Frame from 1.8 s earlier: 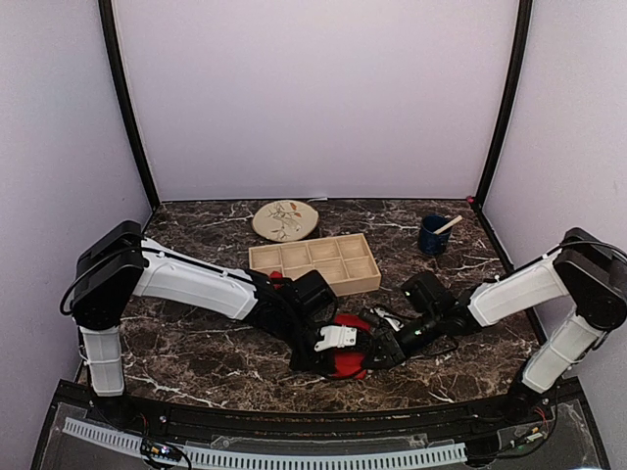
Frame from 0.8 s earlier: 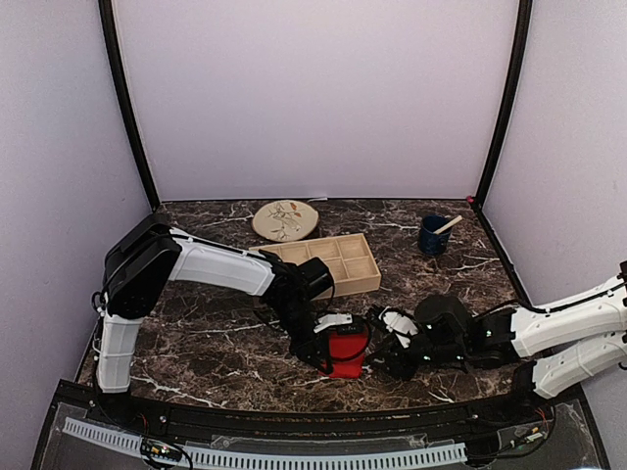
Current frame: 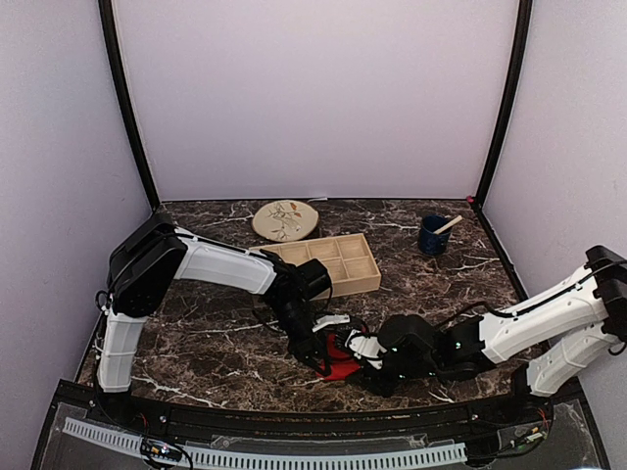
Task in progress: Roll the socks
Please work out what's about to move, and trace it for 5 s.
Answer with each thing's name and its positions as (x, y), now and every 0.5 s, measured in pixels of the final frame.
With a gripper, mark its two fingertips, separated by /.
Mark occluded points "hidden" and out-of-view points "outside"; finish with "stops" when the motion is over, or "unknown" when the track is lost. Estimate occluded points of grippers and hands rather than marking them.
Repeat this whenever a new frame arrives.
robot's left gripper: (327, 373)/(327, 375) (326, 374)/(326, 375) (326, 374)/(326, 375) (323, 365)/(324, 371) (315, 354)/(317, 362) (305, 343)/(309, 351) (299, 324)/(304, 337) (312, 335)/(314, 353) (315, 346)/(316, 366) (320, 353)/(319, 373) (322, 357)/(321, 376)
robot's right gripper: (347, 379)/(355, 362) (345, 380)/(350, 368) (346, 379)/(347, 377) stops

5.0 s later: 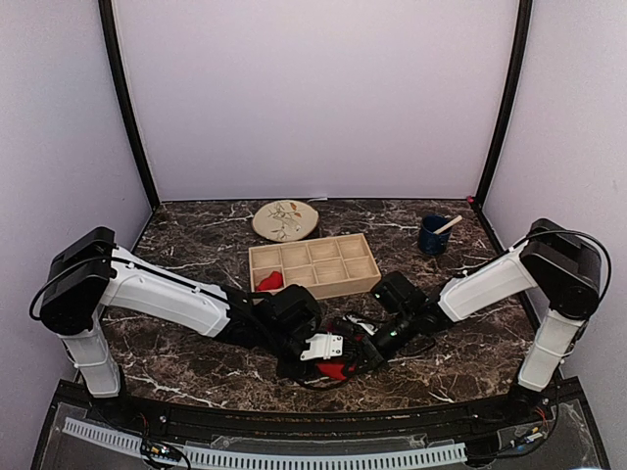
robot's left gripper: (322, 357)/(321, 376) (324, 361)/(322, 375) (325, 367)/(325, 372) (327, 370)/(327, 374) (323, 366)/(323, 369) (322, 368)/(322, 370) (319, 368)/(319, 370) stops
robot's right gripper: (345, 373)/(345, 373) (344, 373)/(345, 373) (344, 372)/(346, 372) (349, 368)/(354, 366) (359, 357)/(366, 355) (361, 350)/(368, 343) (351, 368)/(359, 354) (338, 375)/(345, 358) (335, 376)/(341, 360) (335, 372)/(339, 361) (335, 369)/(336, 366)

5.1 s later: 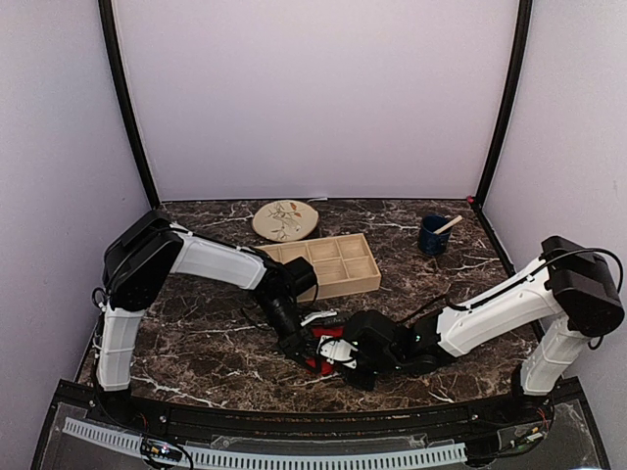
red sock: (328, 351) (329, 348) (330, 347) (331, 346) (333, 347) (335, 349) (336, 351) (338, 355) (339, 358) stops
robot's left gripper: (316, 367)/(317, 370) (313, 358)/(315, 363) (312, 355)/(314, 360) (306, 347)/(310, 354) (296, 337)/(300, 345) (291, 332)/(295, 341) (305, 337)/(308, 350) (313, 351)/(314, 368) (320, 356)/(320, 374) (324, 362)/(324, 380) (328, 365)/(327, 382)
robot's right gripper: (335, 369)/(336, 366) (334, 370)/(335, 368) (333, 370)/(334, 368) (335, 369)/(336, 367) (339, 370)/(340, 367) (342, 369)/(343, 367) (341, 373)/(342, 371) (343, 375)/(344, 374) (343, 378)/(344, 377) stops

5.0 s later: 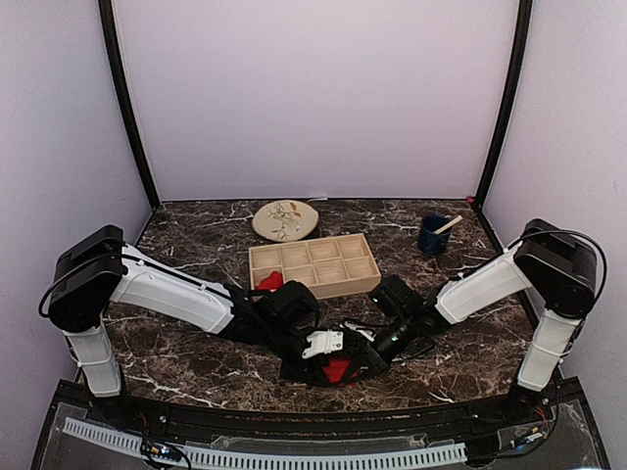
robot's left gripper: (328, 365)/(327, 382) (329, 372)/(329, 375) (333, 374)/(333, 378) (330, 371)/(330, 374) (326, 370)/(326, 373) (325, 373)/(325, 374) (324, 374)/(324, 375) (323, 375)/(323, 376) (323, 375)/(323, 376) (322, 373)/(323, 375) (315, 362)/(317, 366)
robot's right gripper: (344, 380)/(345, 379) (345, 380)/(345, 380) (350, 374)/(353, 372) (356, 365)/(360, 363) (366, 350)/(373, 346) (362, 358)/(370, 348) (346, 379)/(354, 363) (341, 384)/(348, 366) (341, 382)/(345, 369) (341, 379)/(342, 376) (340, 379)/(340, 377)

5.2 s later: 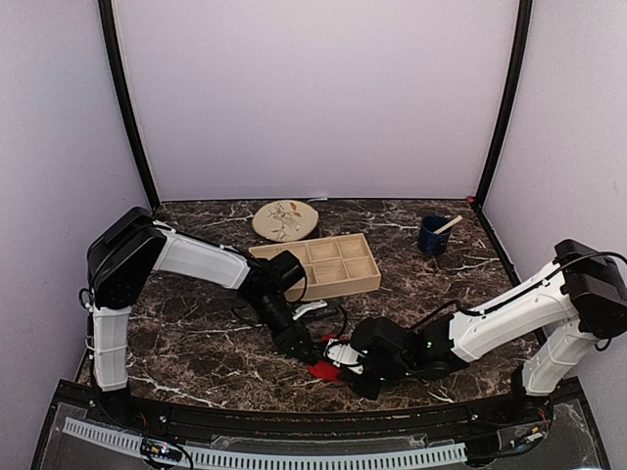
red sock: (332, 358) (334, 358) (336, 358) (337, 361) stops
robot's left gripper: (311, 357)/(314, 362) (304, 340)/(308, 347) (304, 329)/(309, 342) (314, 344)/(317, 363) (320, 358)/(319, 380) (324, 360)/(323, 382) (326, 369)/(325, 383) (327, 375)/(327, 380) stops
robot's right gripper: (340, 376)/(340, 374) (341, 373)/(342, 371) (345, 374)/(346, 373) (345, 377)/(346, 376) (345, 379)/(346, 378) (346, 380)/(346, 379) (346, 381)/(347, 380) (347, 380)/(349, 378) (356, 373)/(361, 369) (365, 357)/(372, 351) (358, 365)/(367, 352)

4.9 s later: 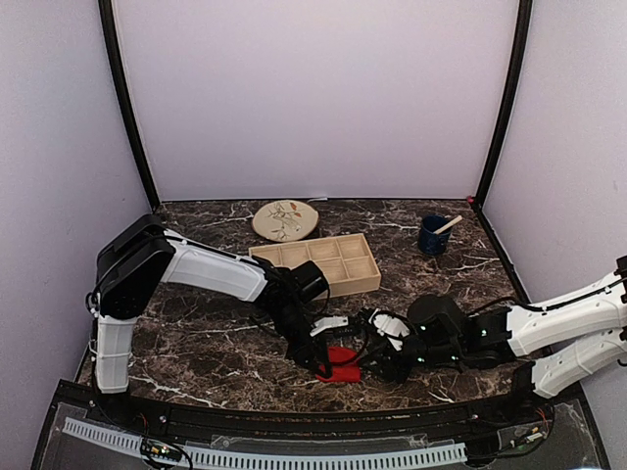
robot's left gripper: (328, 374)/(328, 376) (327, 374)/(327, 376) (326, 375)/(326, 377) (326, 375)/(326, 377) (324, 368)/(326, 373) (315, 357)/(317, 363) (312, 341)/(315, 350) (320, 344)/(323, 358) (324, 349)/(326, 367) (330, 354)/(329, 374) (329, 361)/(328, 378)
robot's right gripper: (358, 363)/(367, 350) (348, 377)/(357, 360) (343, 381)/(351, 363) (344, 379)/(347, 371) (343, 378)/(344, 375) (342, 375)/(344, 372) (346, 370)/(347, 368) (348, 367)/(349, 367) (350, 369)/(351, 369) (348, 371)/(349, 371) (350, 374)/(350, 374)

